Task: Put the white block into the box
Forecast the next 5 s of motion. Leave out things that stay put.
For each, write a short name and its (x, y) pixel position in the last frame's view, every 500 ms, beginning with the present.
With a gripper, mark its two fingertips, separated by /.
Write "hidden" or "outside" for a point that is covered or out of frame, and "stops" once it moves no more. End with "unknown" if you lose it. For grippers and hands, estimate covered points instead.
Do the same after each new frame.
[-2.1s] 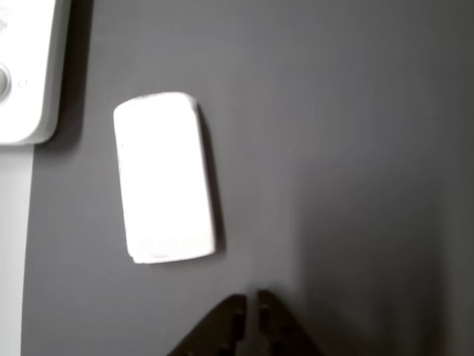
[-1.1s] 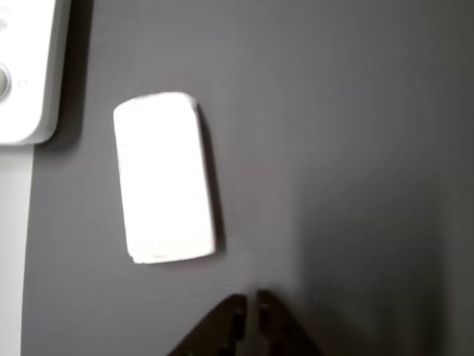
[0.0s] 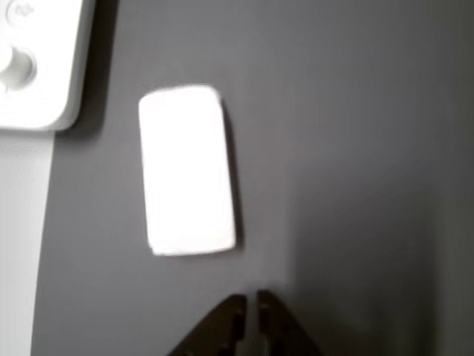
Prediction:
white block: (187, 171) (216, 185) (232, 233) (229, 252) (221, 235) (212, 237) (202, 239) (194, 244) (191, 263) (197, 276) (206, 287)
black gripper: (241, 296)/(261, 291) (241, 296)/(261, 291) (241, 297)/(261, 292) (241, 297)/(262, 292) (241, 297)/(262, 293) (199, 295)/(262, 292) (157, 292)/(262, 290) (120, 291)/(261, 289) (103, 295)/(260, 290) (119, 291)/(261, 289) (144, 287)/(262, 288)

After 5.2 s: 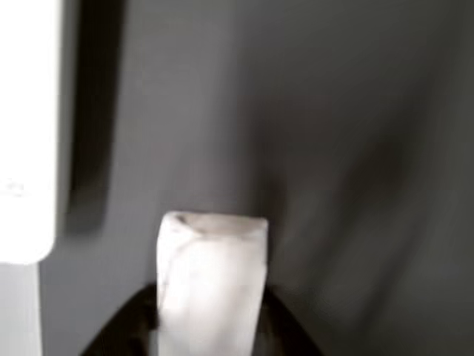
white block: (210, 291) (219, 293) (221, 291) (221, 291) (221, 291) (221, 291) (221, 291) (221, 291) (221, 291) (221, 291) (203, 265)
black gripper: (153, 285)/(263, 287) (167, 287)/(268, 290) (169, 288)/(269, 291) (169, 288)/(269, 291) (169, 288)/(269, 291) (169, 288)/(269, 291) (169, 288)/(269, 291) (169, 288)/(269, 291) (169, 288)/(269, 291) (168, 288)/(269, 291) (154, 289)/(264, 291)

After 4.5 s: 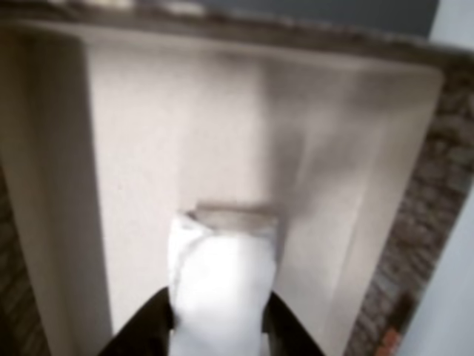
white block: (221, 291) (203, 265) (222, 242) (354, 236) hidden hidden hidden hidden hidden hidden hidden
black gripper: (168, 288)/(269, 291) (154, 289)/(264, 291) (162, 291)/(261, 290) (241, 296)/(261, 291) stops

